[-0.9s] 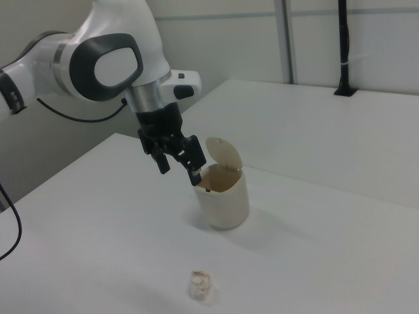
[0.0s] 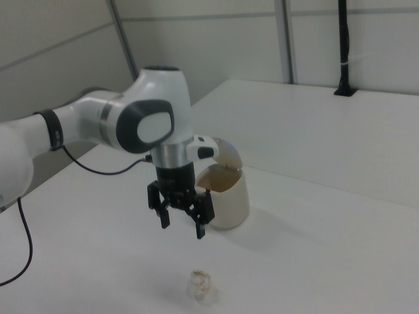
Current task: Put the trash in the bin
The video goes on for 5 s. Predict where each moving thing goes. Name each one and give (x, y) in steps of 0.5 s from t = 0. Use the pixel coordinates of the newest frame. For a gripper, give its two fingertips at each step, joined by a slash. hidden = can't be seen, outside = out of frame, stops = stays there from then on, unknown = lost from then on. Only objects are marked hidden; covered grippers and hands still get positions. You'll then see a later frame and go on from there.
crumpled white paper: (200, 285) (200, 285) (200, 267) (201, 237) (202, 206) hidden hidden hidden hidden hidden hidden
gripper: (200, 236)/(168, 227) (209, 269)/(178, 261) (214, 286)/(185, 281) (210, 284)/(193, 282) (213, 211)/(197, 211) (211, 177)/(196, 177) (222, 175)/(201, 173) (215, 179)/(189, 176) (189, 189)/(163, 181) (187, 197)/(160, 186) (187, 197)/(160, 185)

